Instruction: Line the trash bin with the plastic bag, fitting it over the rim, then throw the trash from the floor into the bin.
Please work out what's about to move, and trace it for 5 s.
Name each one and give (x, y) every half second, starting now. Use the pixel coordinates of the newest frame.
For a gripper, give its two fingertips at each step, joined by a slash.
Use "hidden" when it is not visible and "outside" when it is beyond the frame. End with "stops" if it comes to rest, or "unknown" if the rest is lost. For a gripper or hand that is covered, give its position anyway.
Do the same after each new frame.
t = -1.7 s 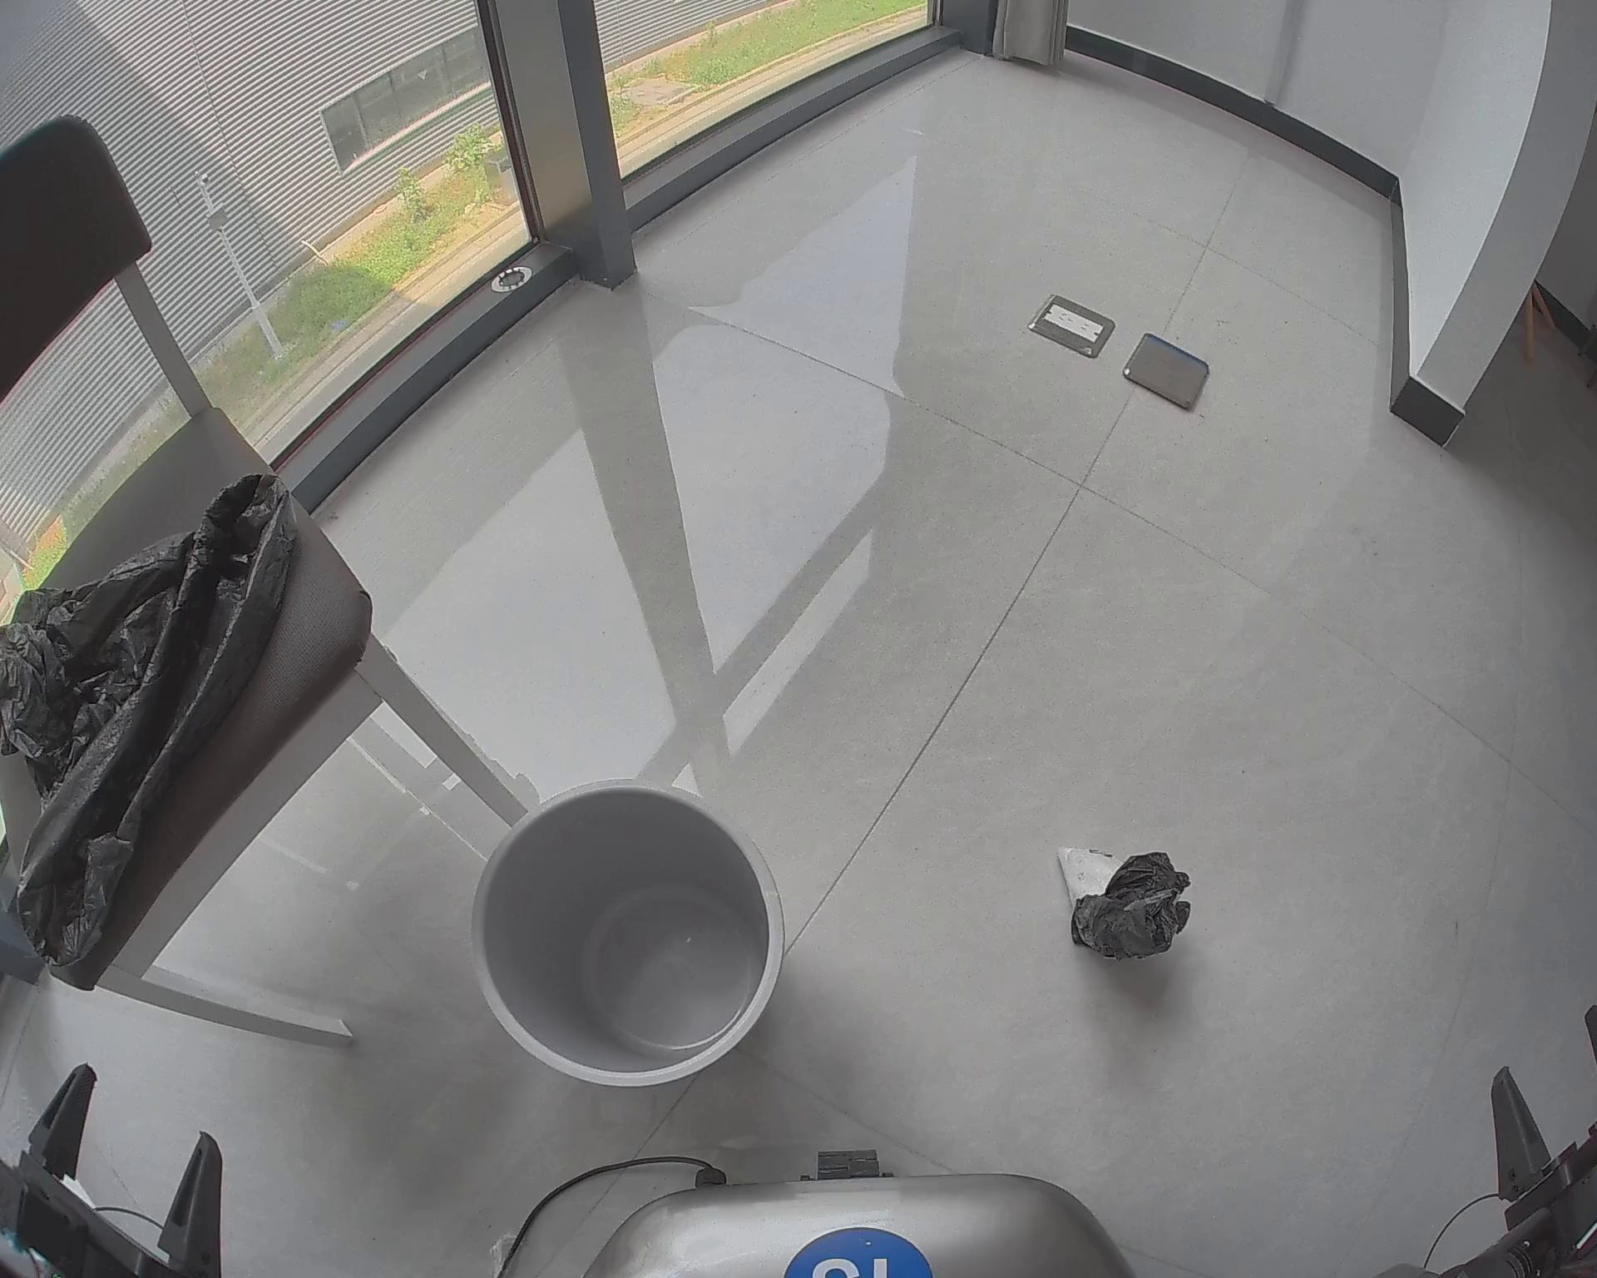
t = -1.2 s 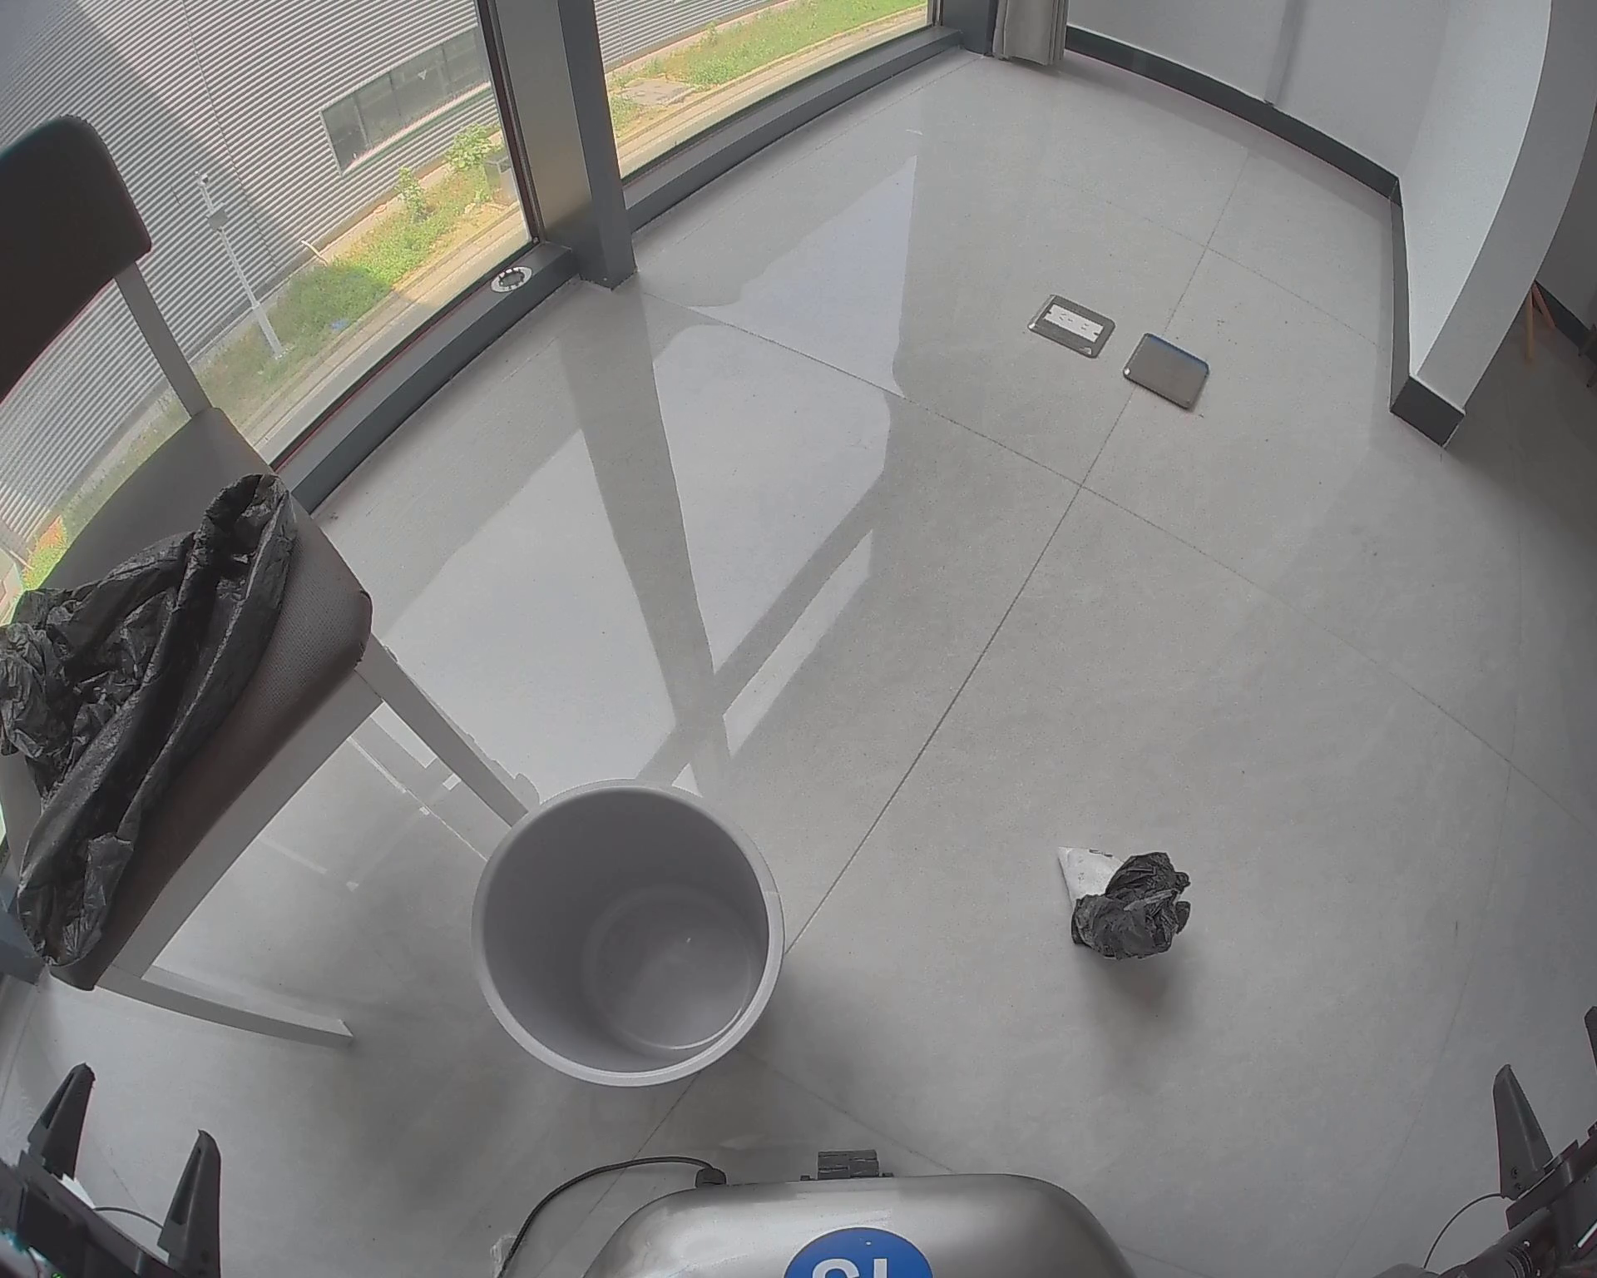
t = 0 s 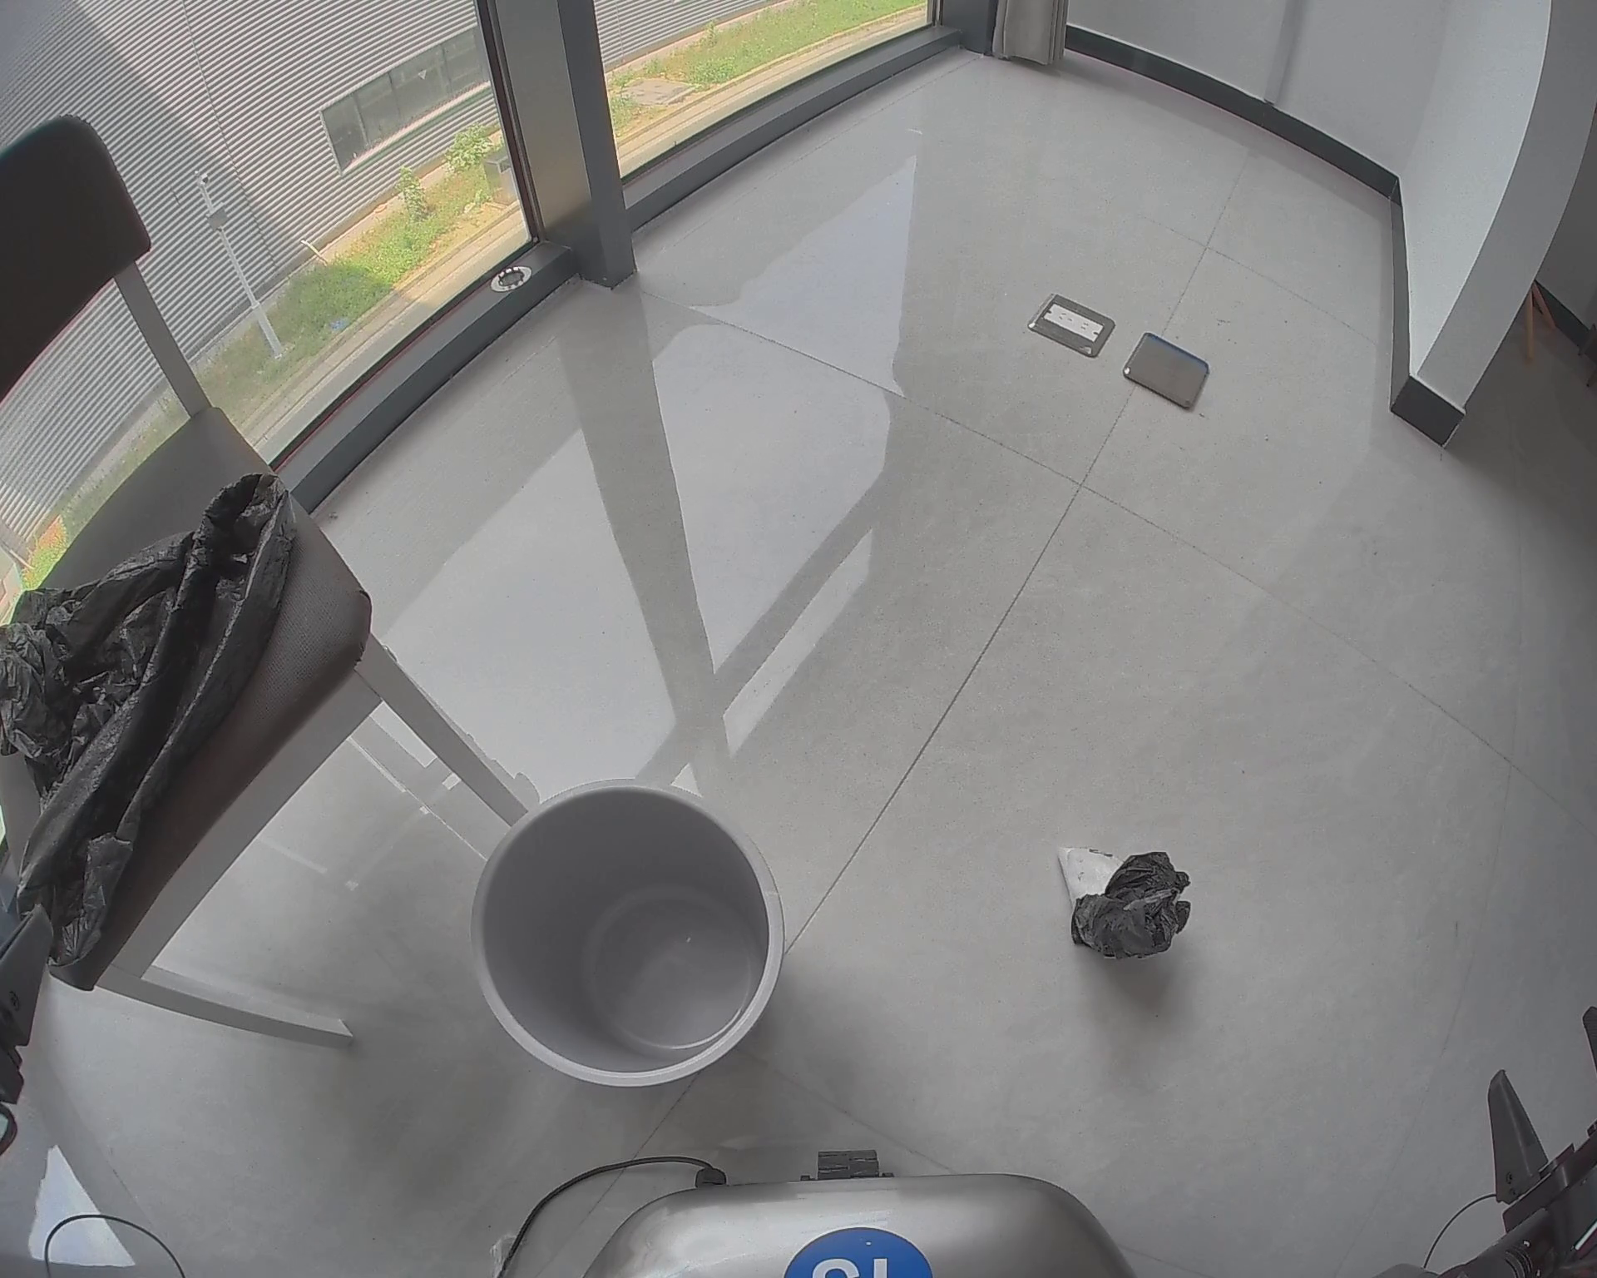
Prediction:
robot's left gripper: outside/(45, 924) outside/(28, 998) outside/(37, 1065) outside/(38, 1089) outside/(42, 1048) outside/(40, 939) outside/(54, 926) outside/(27, 907) outside/(27, 907) outside/(49, 938) (24, 1018)/(74, 945)
robot's right gripper: (1504, 1072)/(1589, 1014) (1497, 1074)/(1582, 1015) (1498, 1074)/(1583, 1015) (1503, 1072)/(1587, 1014) (1503, 1073)/(1588, 1013) (1502, 1074)/(1587, 1014) (1491, 1080)/(1578, 1016) (1478, 1088)/(1565, 1021) stops

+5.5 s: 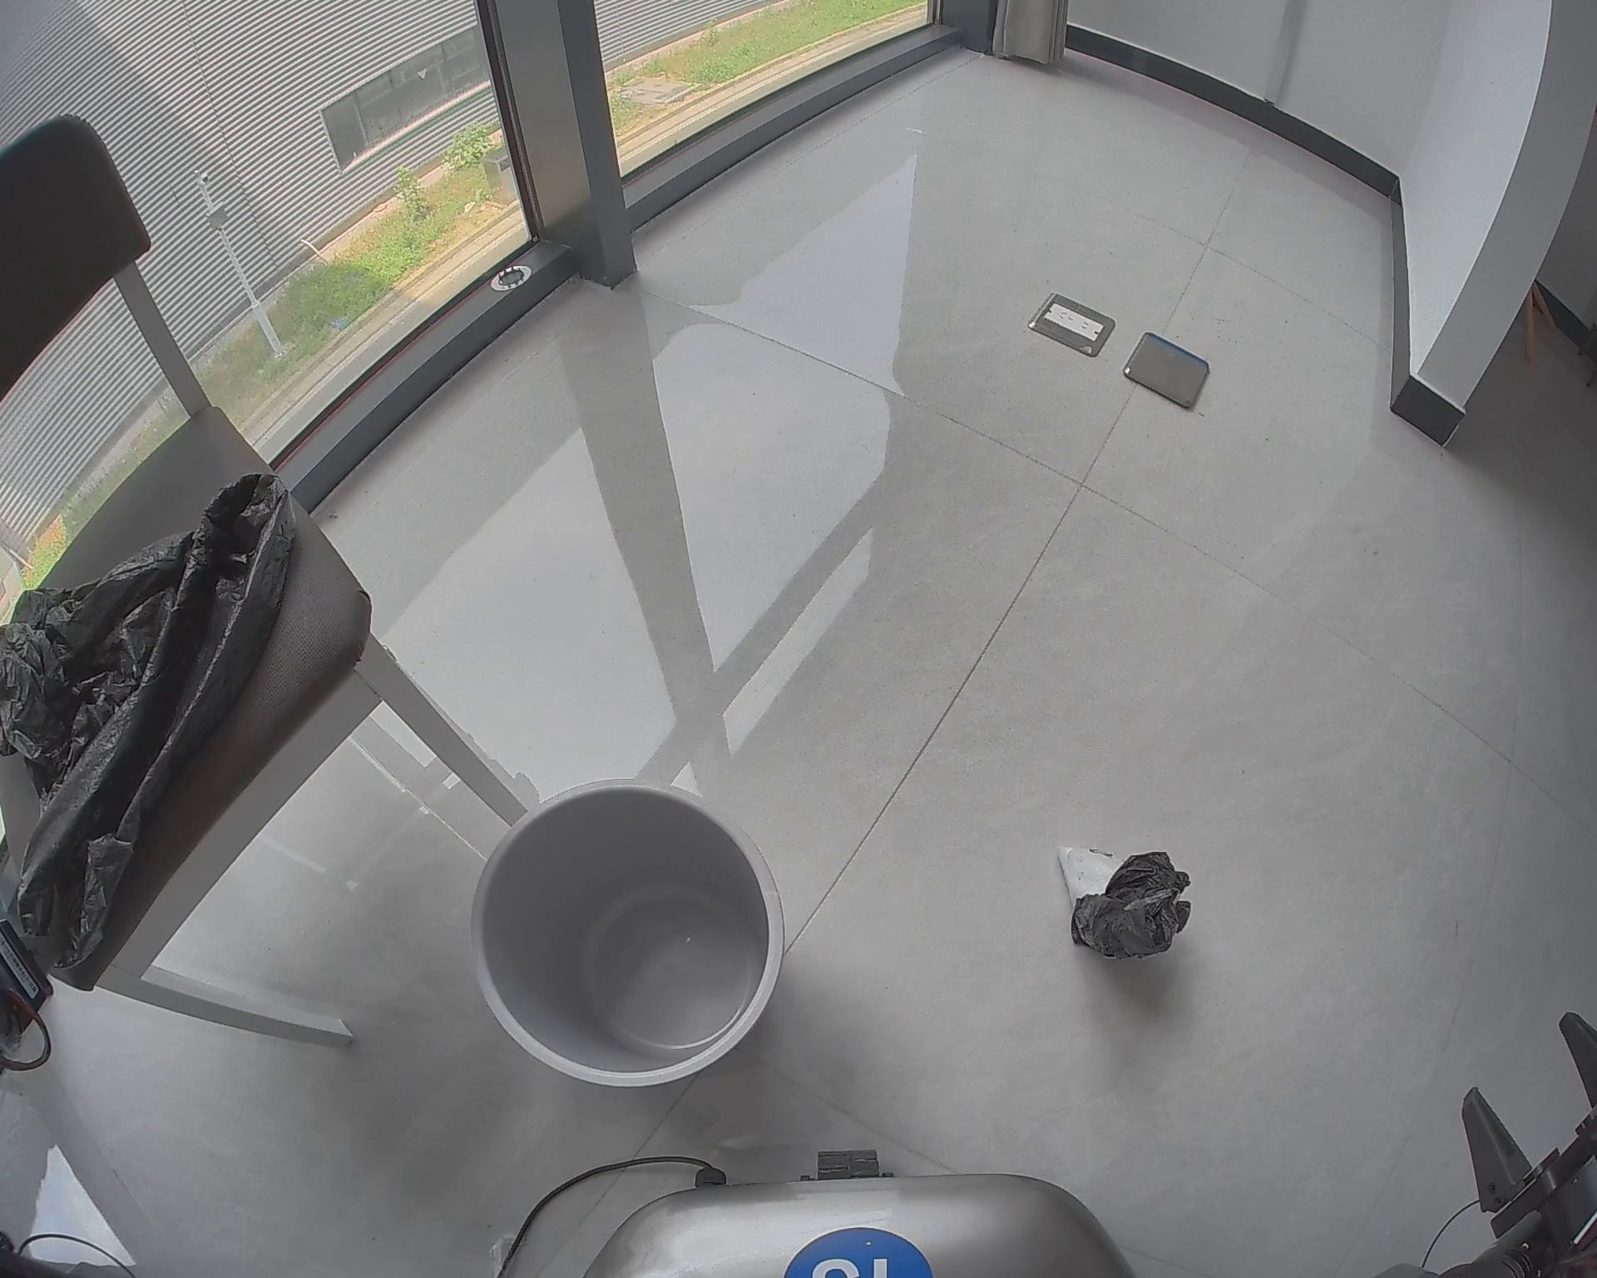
black plastic bag: (130, 699) (127, 721) (130, 731) (130, 734) (130, 734) (135, 733) (147, 716) (157, 705) (161, 705) (188, 748) (252, 853)
dark padded chair: (180, 634) (180, 634) (180, 634) (180, 634) (180, 634) (182, 631) (196, 614) stops
robot's left gripper: (23, 1001)/(58, 951) (50, 990)/(52, 987) (49, 1019)/(89, 945) (22, 969)/(71, 903) (38, 988)/(94, 934) (48, 983)/(104, 935) (71, 948)/(91, 930) (68, 921)/(72, 919) (60, 885)/(63, 881) (47, 850)/(48, 845) (65, 834)/(65, 828)

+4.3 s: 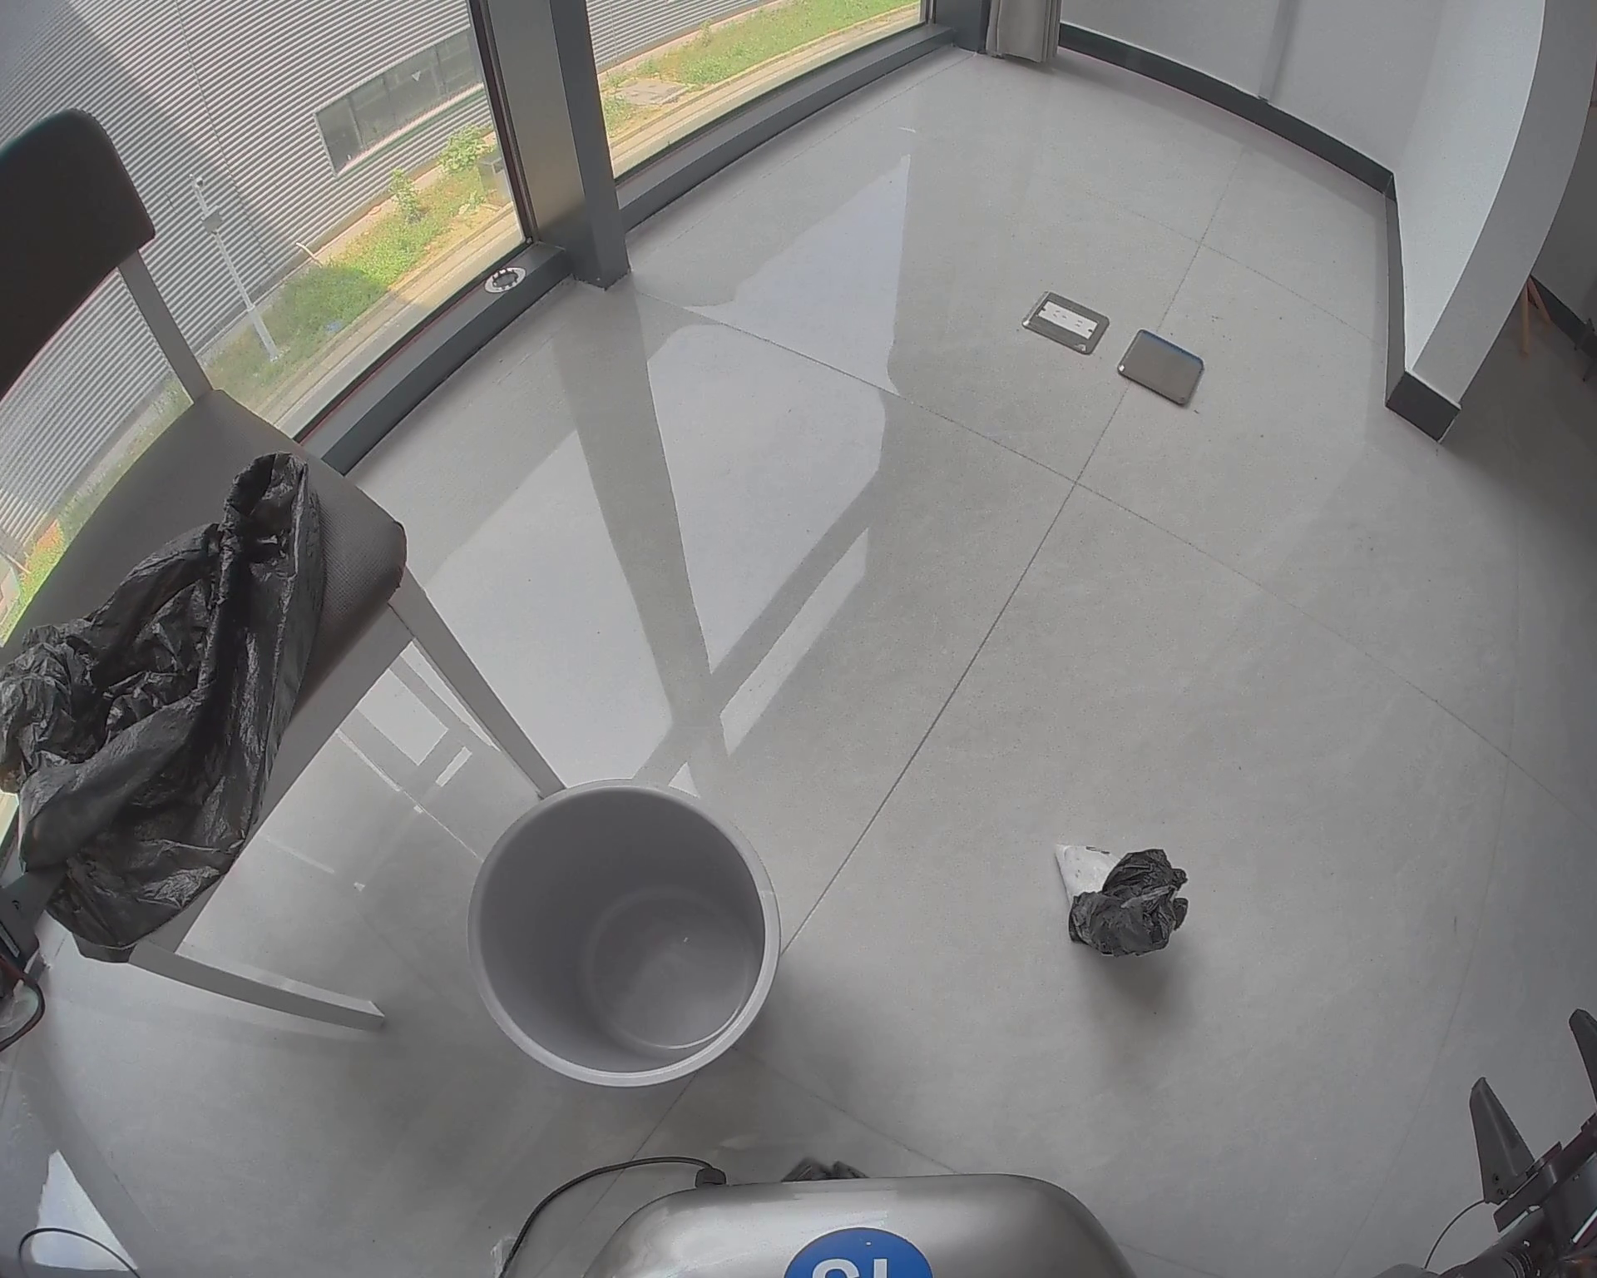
black plastic bag: (162, 706) (227, 811) (291, 916) (307, 971) (260, 911) (246, 799) (270, 706) (383, 639) (496, 572) (564, 508) (570, 471)
robot's left gripper: (58, 868)/(60, 865) (56, 849)/(56, 843) (36, 820)/(35, 815) (18, 956)/(18, 960) outside outside (98, 506)/(104, 507) (265, 378)/(273, 378) (368, 285)/(377, 282) (429, 226)/(439, 222) (445, 169)/(455, 164)
robot's right gripper: (1485, 1078)/(1575, 1017) (1491, 1077)/(1580, 1015) (1467, 1107)/(1556, 1023) (1483, 1072)/(1553, 983) (1396, 963)/(1467, 891) (1247, 942)/(1329, 861) (1198, 930)/(1286, 848) (1126, 853)/(1224, 779) (1000, 874)/(1115, 787) (886, 900)/(999, 787) (815, 845)/(932, 744)

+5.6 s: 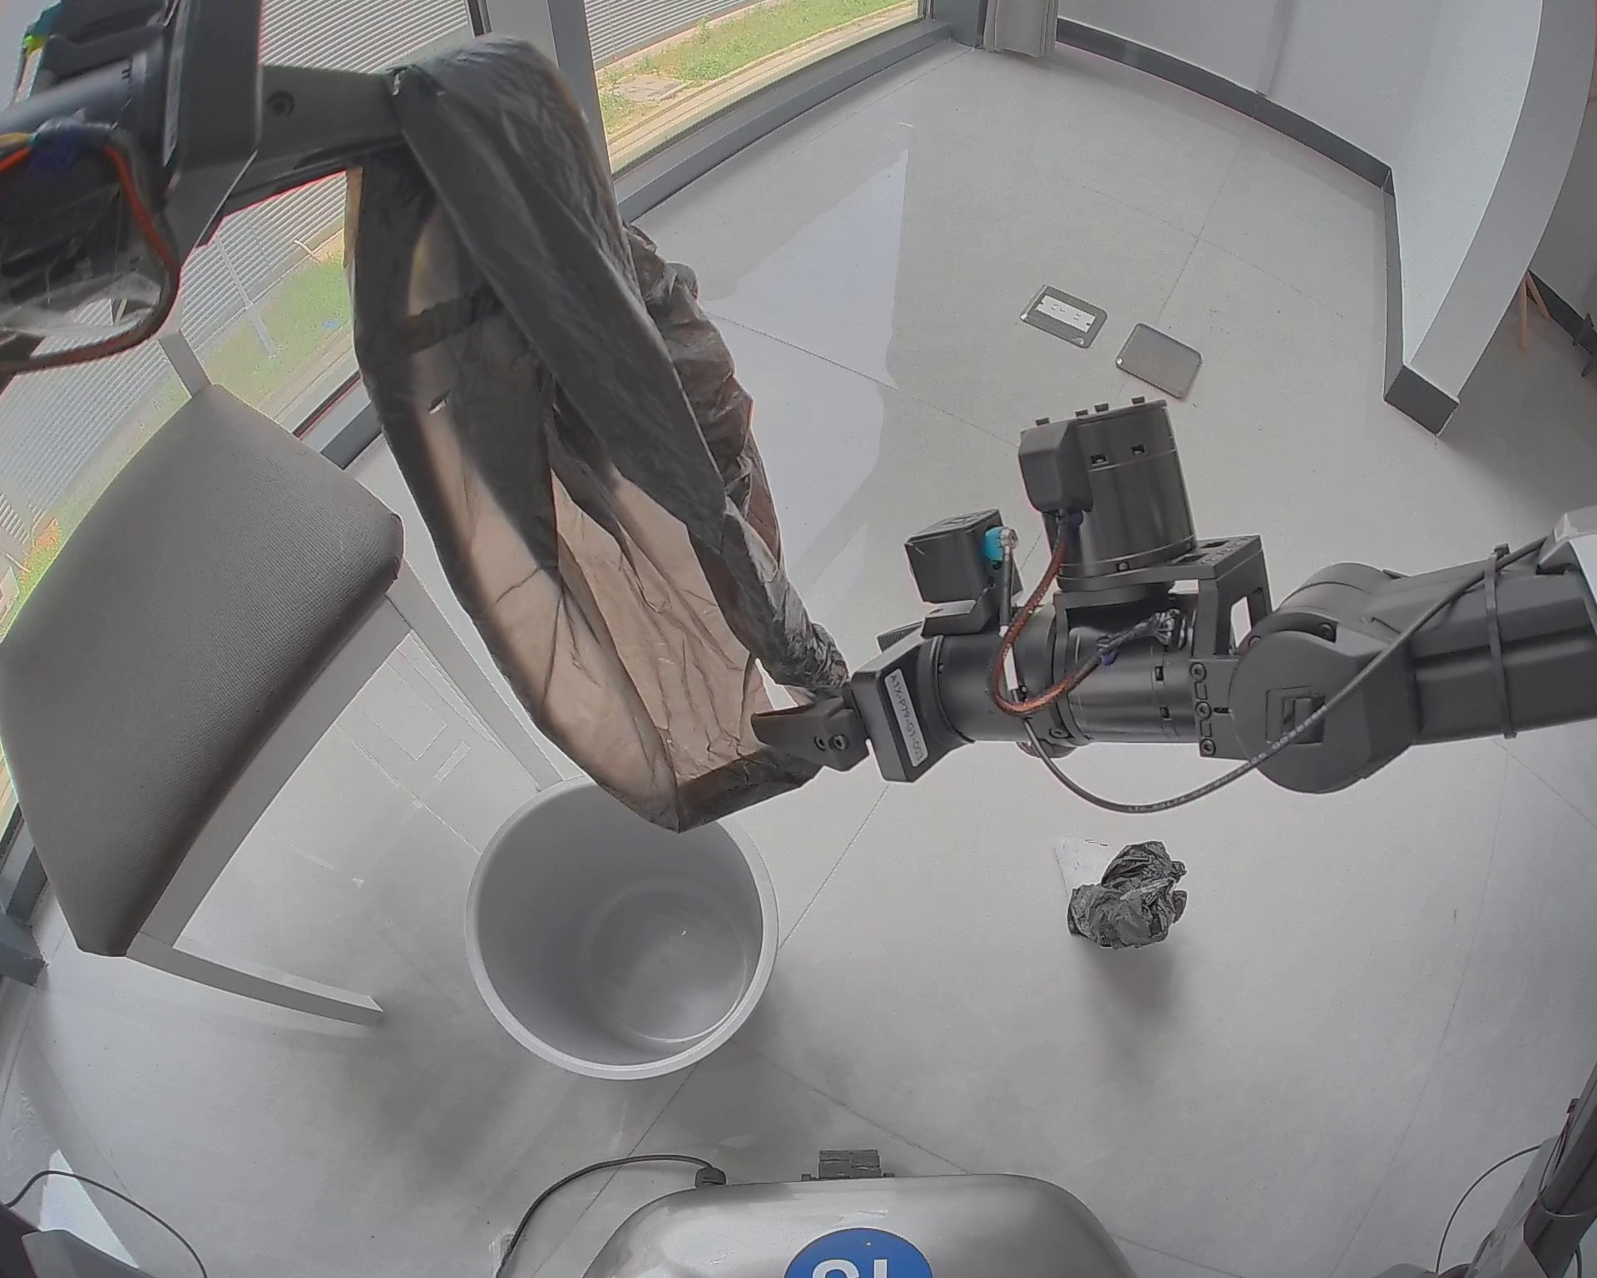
black plastic bag: (581, 444) (565, 401) (562, 379) (606, 487) (614, 829) (651, 937) (680, 971) (695, 992) (716, 971) (686, 905) (640, 884)
robot's left gripper: (450, 107)/(460, 99) (442, 38)/(452, 28) (448, 27)/(458, 16) (452, 191)/(462, 184) (383, 785)/(393, 790) (442, 926)/(452, 931) (487, 1032)/(497, 1036) (561, 1071)/(571, 1074) (591, 962)/(600, 962) (487, 853)/(495, 855) (426, 840)/(433, 845)
robot's right gripper: (757, 719)/(879, 645) (716, 679)/(841, 617) (729, 642)/(785, 618) (796, 721)/(803, 717) (828, 955)/(834, 949) (842, 1049)/(847, 1042) (837, 1074)/(842, 1067) (804, 1082)/(809, 1075) (843, 1050)/(848, 1044) (810, 928)/(815, 923) (778, 909)/(783, 904)

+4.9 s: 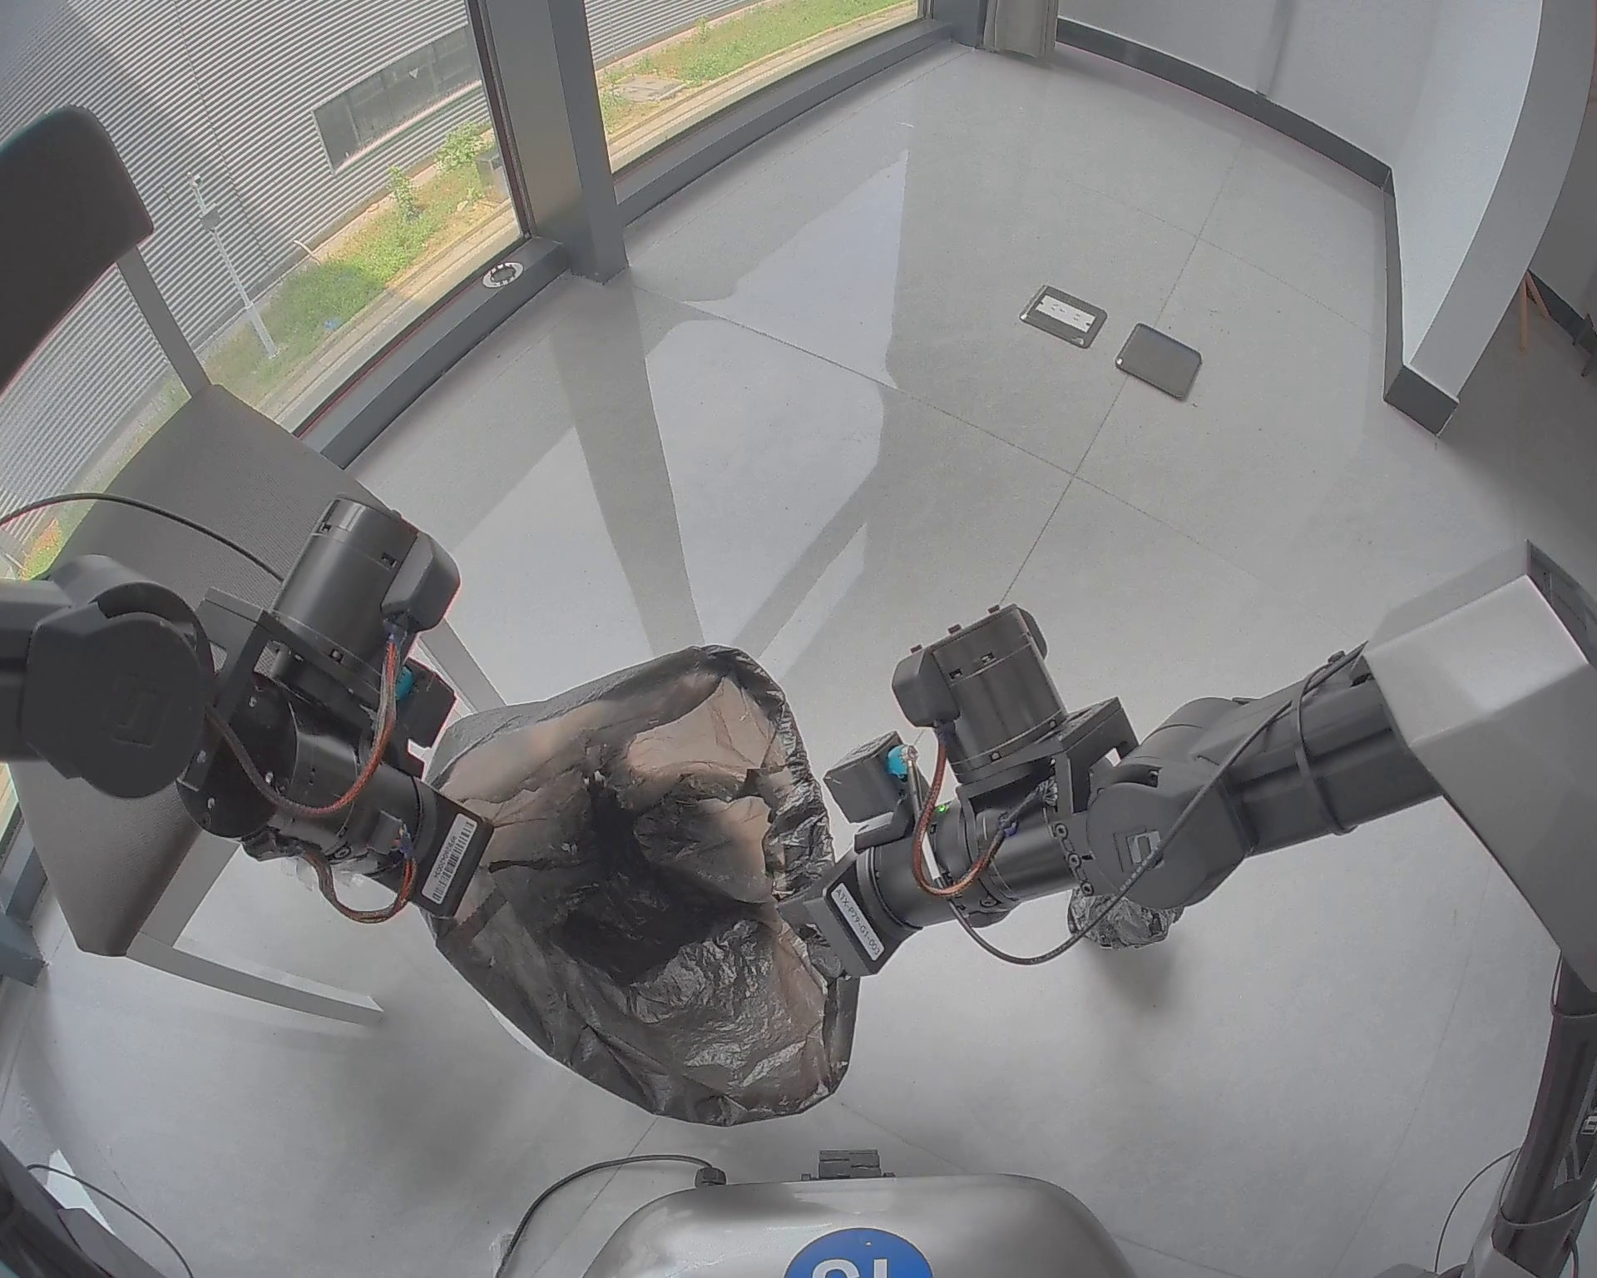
black plastic bag: (644, 881) (627, 896) (616, 893) (625, 877) (632, 871) (627, 884) (622, 914) (620, 926) (637, 925) stops
robot's left gripper: (436, 837)/(443, 841) (403, 884)/(410, 890) (399, 879)/(405, 884) (393, 882)/(398, 887) (410, 867)/(416, 872) (415, 879)/(421, 884) (407, 878)/(412, 884) (385, 889)/(390, 894) (343, 856)/(432, 941) (398, 797)/(500, 893) (440, 765)/(550, 856)
robot's right gripper: (780, 909)/(785, 904) (748, 910)/(753, 905) (751, 901)/(756, 897) (787, 856)/(792, 852) (794, 822)/(799, 818) (778, 844)/(798, 830) (738, 847)/(827, 785) (729, 823)/(820, 758) (727, 819)/(818, 754) (722, 796)/(814, 730) (688, 797)/(746, 679)

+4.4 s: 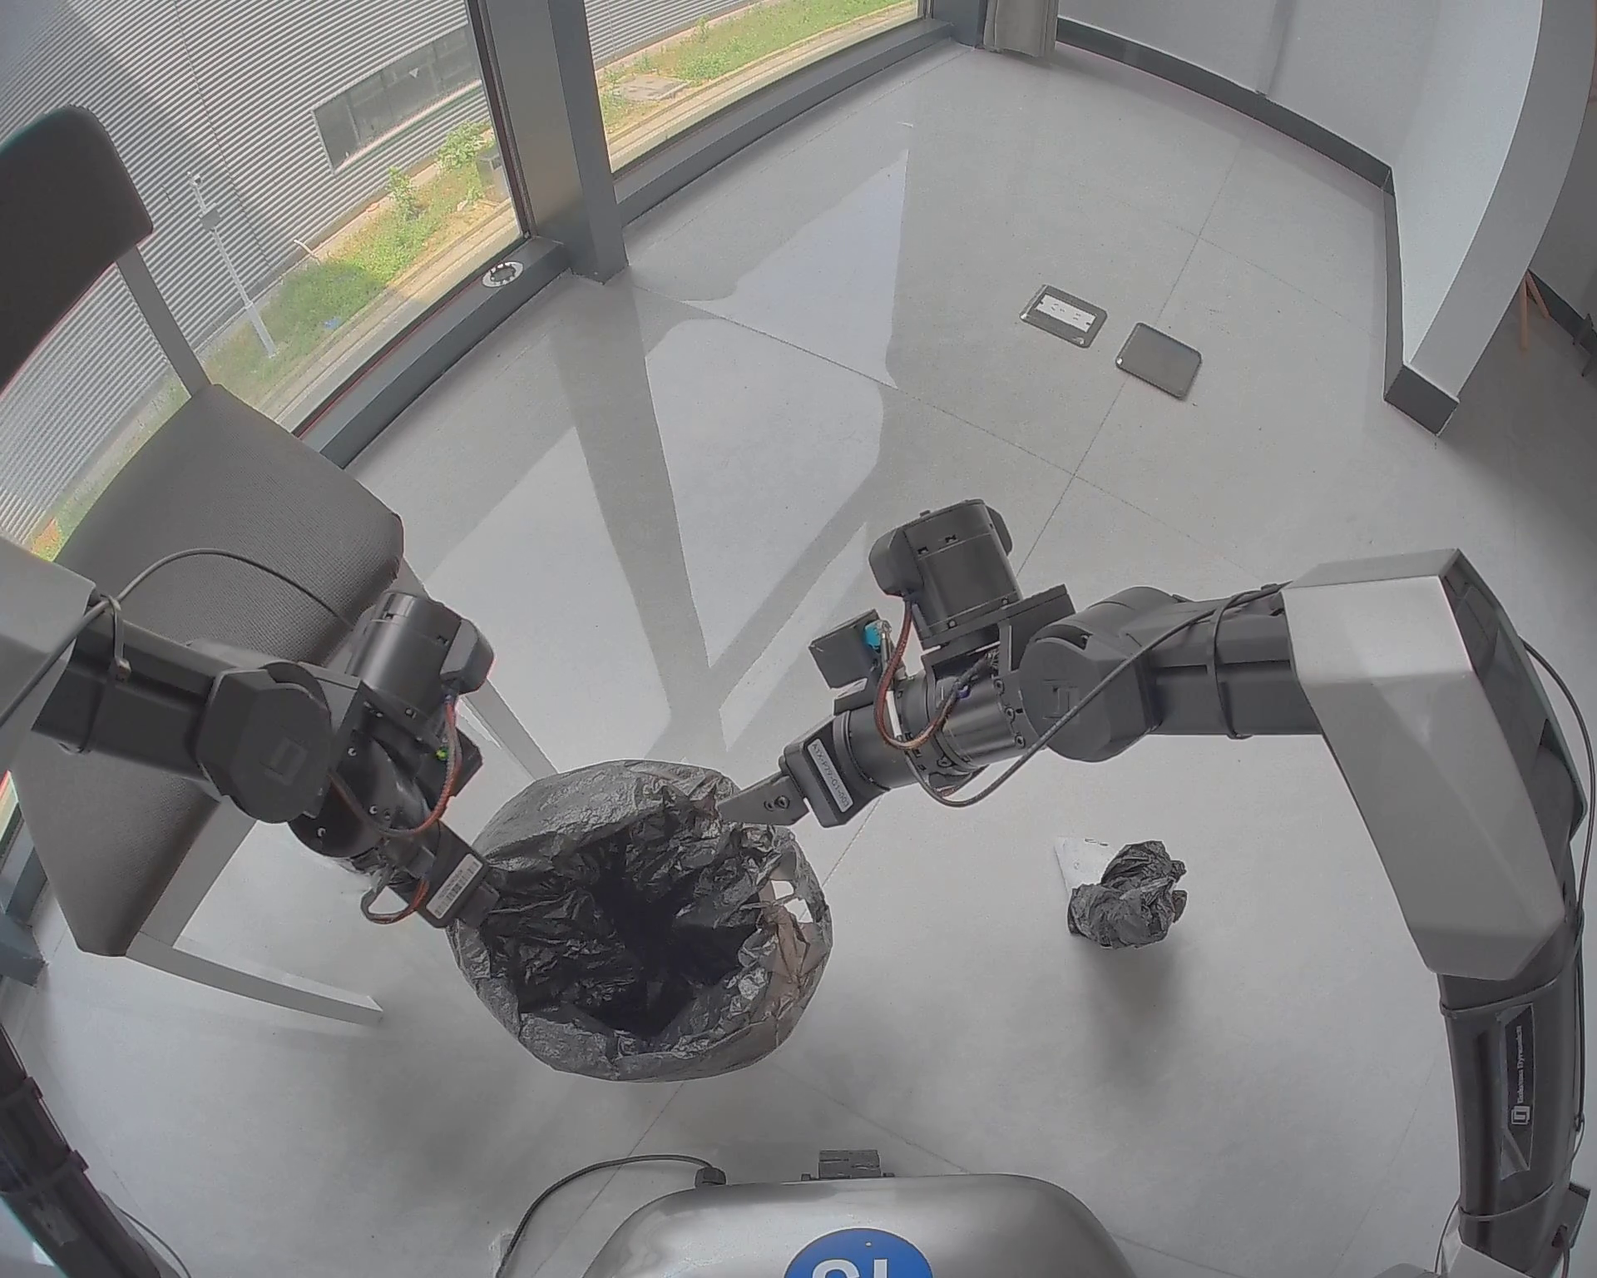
robot's left gripper: (376, 809)/(477, 904) (439, 777)/(547, 869) (401, 754)/(515, 848) (433, 770)/(546, 868) (494, 792)/(597, 896) (559, 775)/(650, 875) (569, 782)/(644, 857) (576, 764)/(581, 767) (535, 728)/(540, 732) (489, 688)/(588, 760) (481, 728)/(583, 807)
robot's right gripper: (723, 805)/(816, 741) (712, 788)/(774, 675) (650, 920)/(689, 798) (707, 918)/(753, 805) (822, 784)/(882, 678) (1037, 578)/(1100, 480) (1072, 540)/(1135, 443) (1070, 541)/(1133, 443) (1062, 551)/(1124, 449) (1078, 578)/(1138, 472) (1143, 668)/(1198, 561)

